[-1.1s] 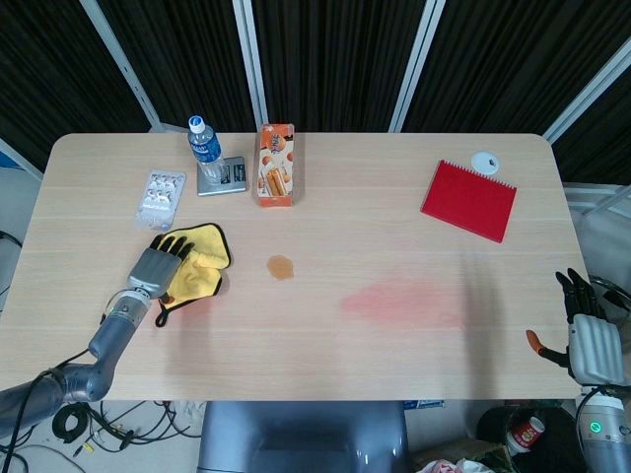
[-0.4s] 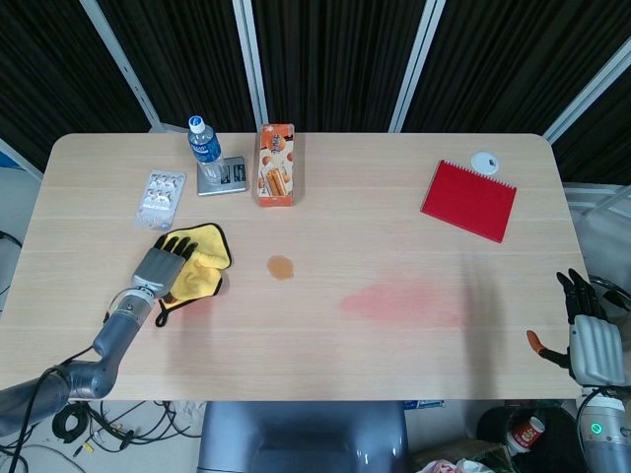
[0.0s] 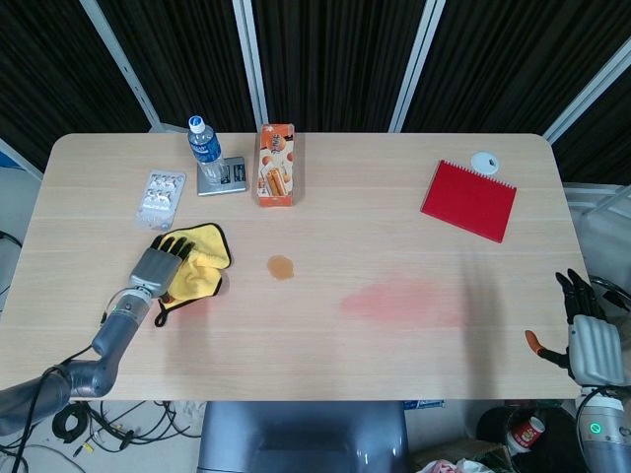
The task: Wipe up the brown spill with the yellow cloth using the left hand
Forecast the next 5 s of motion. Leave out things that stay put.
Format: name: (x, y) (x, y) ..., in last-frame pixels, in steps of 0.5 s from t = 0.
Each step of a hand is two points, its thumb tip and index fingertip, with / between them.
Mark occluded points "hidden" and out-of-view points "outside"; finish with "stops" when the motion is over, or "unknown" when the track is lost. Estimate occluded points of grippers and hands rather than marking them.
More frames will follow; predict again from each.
yellow cloth with black trim: (193, 264) (190, 270) (206, 261) (266, 267) (287, 273) (272, 267) (231, 251) (244, 245) (284, 258) (270, 254) (225, 243)
left robot hand: (171, 299)/(194, 242) (175, 284)/(185, 259) (191, 272)/(200, 246) (249, 277)/(260, 250) (272, 282)/(284, 257) (260, 278)/(272, 255) (221, 261)/(231, 237) (229, 253)/(238, 228) (273, 266)/(284, 243) (258, 267)/(270, 244) (214, 256)/(225, 233)

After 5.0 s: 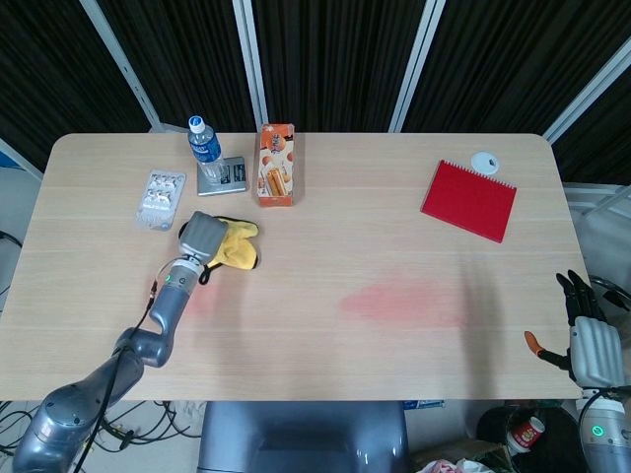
yellow cloth with black trim: (225, 243) (245, 248) (281, 270) (257, 268) (236, 254) (256, 251) (278, 252) (240, 245) (199, 248) (190, 276) (177, 299)
left robot hand: (214, 256)/(225, 233) (234, 264)/(246, 240) (268, 286)/(281, 264) (243, 282)/(256, 259) (222, 268)/(234, 244) (243, 266)/(255, 242) (267, 268)/(278, 245) (228, 259)/(239, 235) (184, 258)/(193, 232) (169, 285)/(182, 245) (137, 312)/(148, 249)

